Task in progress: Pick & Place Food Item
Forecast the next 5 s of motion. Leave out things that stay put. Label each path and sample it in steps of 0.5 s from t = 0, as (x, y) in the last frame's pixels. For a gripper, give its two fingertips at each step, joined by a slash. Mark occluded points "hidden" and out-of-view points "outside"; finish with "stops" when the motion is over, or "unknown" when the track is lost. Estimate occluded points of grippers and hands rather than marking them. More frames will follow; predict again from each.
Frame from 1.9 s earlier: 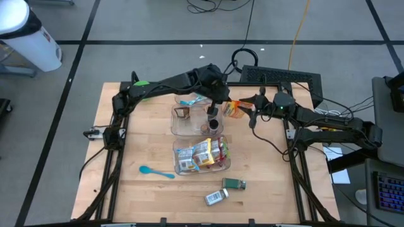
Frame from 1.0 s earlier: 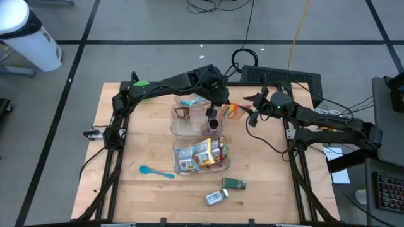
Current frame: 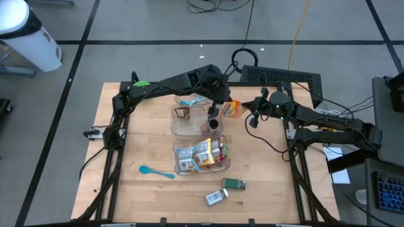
orange snack bag: (234, 109) (234, 108) (233, 109) (230, 107) (228, 103) (227, 99) (228, 99) (229, 100) (229, 100) (224, 102) (216, 106)
robot's left gripper: (233, 100)/(233, 100) (231, 98)/(230, 102) (235, 93)/(233, 103) (237, 96)/(236, 106) (232, 88)/(232, 98) (231, 90)/(231, 95) (232, 90)/(231, 96) (232, 88)/(231, 99) (233, 91)/(233, 95) (232, 93)/(232, 93) (224, 92)/(224, 92)
robot's right gripper: (242, 104)/(242, 104) (242, 104)/(242, 104) (240, 104)/(240, 104) (238, 98)/(238, 98) (234, 96)/(234, 96) (234, 95)/(234, 95) (234, 95)/(234, 95) (234, 95)/(234, 95) (234, 95)/(234, 95) (234, 95)/(235, 95) (237, 94)/(240, 88)

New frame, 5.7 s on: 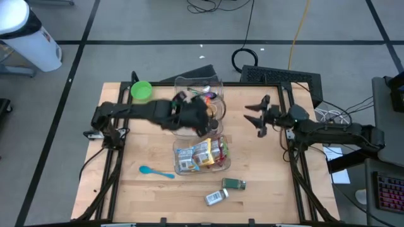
orange snack bag: (205, 110) (199, 128) (194, 146) (189, 148) (187, 134) (179, 111) (180, 127) (181, 143) (189, 149) (193, 150) (186, 154)
robot's left gripper: (203, 109)/(203, 109) (195, 139)/(195, 139) (193, 150)/(193, 150) (187, 146)/(187, 146) (186, 131)/(186, 131) (173, 110)/(173, 110) (168, 126)/(168, 126) (177, 139)/(177, 139) (180, 144)/(180, 144) (192, 147)/(192, 147) (189, 149)/(190, 149)
robot's right gripper: (244, 113)/(245, 106) (248, 132)/(246, 126) (248, 144)/(246, 136) (242, 142)/(242, 135) (242, 139)/(243, 131) (242, 135)/(243, 127) (242, 135)/(243, 127) (242, 135)/(243, 128) (242, 138)/(242, 131) stops

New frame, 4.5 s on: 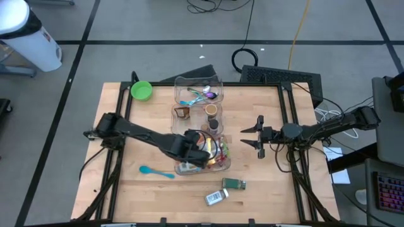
orange snack bag: (193, 150) (186, 154) stops
robot's left gripper: (192, 147)/(192, 147) (189, 149)/(190, 149) (194, 145)/(198, 148) (192, 131)/(197, 138) (173, 129)/(179, 136) (171, 136)/(175, 142) (176, 138)/(179, 145) (176, 147)/(176, 153) (176, 145)/(176, 151) (173, 156)/(172, 162) (149, 160)/(152, 164)
robot's right gripper: (240, 139)/(240, 132) (240, 139)/(240, 132) (240, 140)/(240, 132) (240, 140)/(240, 133) (240, 139)/(240, 132) (240, 134)/(240, 127) stops

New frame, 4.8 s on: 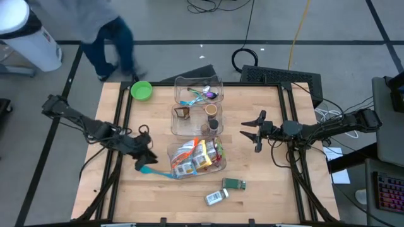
orange snack bag: (185, 153) (185, 153) (185, 153) (185, 153) (185, 153) (185, 153) (185, 153) (185, 153) (185, 153) (189, 149) (193, 146)
teal spoon: (155, 172) (155, 172) (155, 172) (153, 174) (154, 176) (154, 176) (154, 176) (155, 175) (158, 159) (173, 148) (188, 137)
robot's left gripper: (158, 158)/(159, 163) (145, 160)/(148, 163) (139, 166)/(144, 169) (138, 169)/(143, 171) (138, 168)/(143, 170) (141, 166)/(146, 169) (145, 166)/(147, 167) (145, 163)/(145, 163) (151, 147)/(151, 147) (178, 127)/(178, 127) (198, 121)/(198, 122)
robot's right gripper: (240, 131)/(241, 124) (239, 133)/(241, 126) (240, 137)/(240, 130) (240, 140)/(240, 133) (240, 140)/(240, 134) (240, 140)/(240, 134) (240, 140)/(240, 134) (240, 140)/(240, 134) (240, 135)/(240, 129) (224, 132)/(224, 125) (211, 127)/(212, 120)

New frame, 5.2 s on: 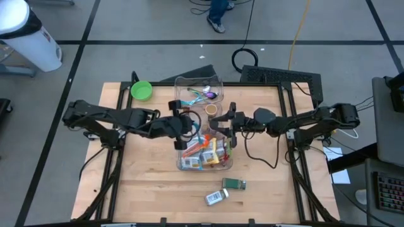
teal spoon: (194, 132) (199, 132) (208, 127) (210, 125) (213, 122) (218, 120) (233, 116) (234, 116) (231, 117) (229, 118) (226, 119)
robot's left gripper: (195, 121)/(195, 121) (204, 120)/(204, 121) (209, 120)/(209, 120) (209, 121)/(209, 122) (212, 117)/(212, 123) (200, 105)/(203, 116) (216, 115)/(218, 127) (227, 118)/(228, 128) (228, 116)/(229, 126) (228, 120)/(228, 121) (227, 120)/(227, 120)
robot's right gripper: (211, 126)/(212, 120) (211, 126)/(211, 119) (211, 126)/(211, 119) (211, 122)/(211, 122) (211, 119)/(211, 119) (218, 112)/(218, 112) (238, 108)/(238, 108) (231, 113)/(231, 113) (230, 114)/(230, 114) (230, 113)/(230, 113) (230, 116)/(231, 110)

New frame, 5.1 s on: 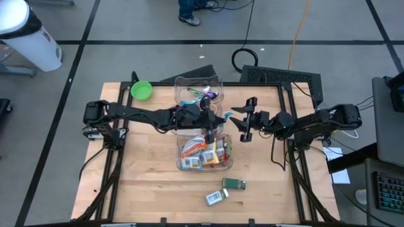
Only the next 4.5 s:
teal spoon: (225, 119) (199, 96) (199, 95) (200, 95) (201, 94) (200, 95) stops
robot's left gripper: (226, 120)/(226, 120) (203, 94)/(203, 95) (194, 81)/(194, 81) (199, 85)/(199, 86) (197, 92)/(197, 93) (194, 97)/(194, 98) (194, 96)/(194, 98) (193, 88)/(194, 94) (193, 74)/(194, 81) (179, 93)/(180, 99)
robot's right gripper: (230, 117)/(231, 109) (231, 106)/(236, 96) (233, 121)/(235, 112) (235, 126)/(236, 119) stops

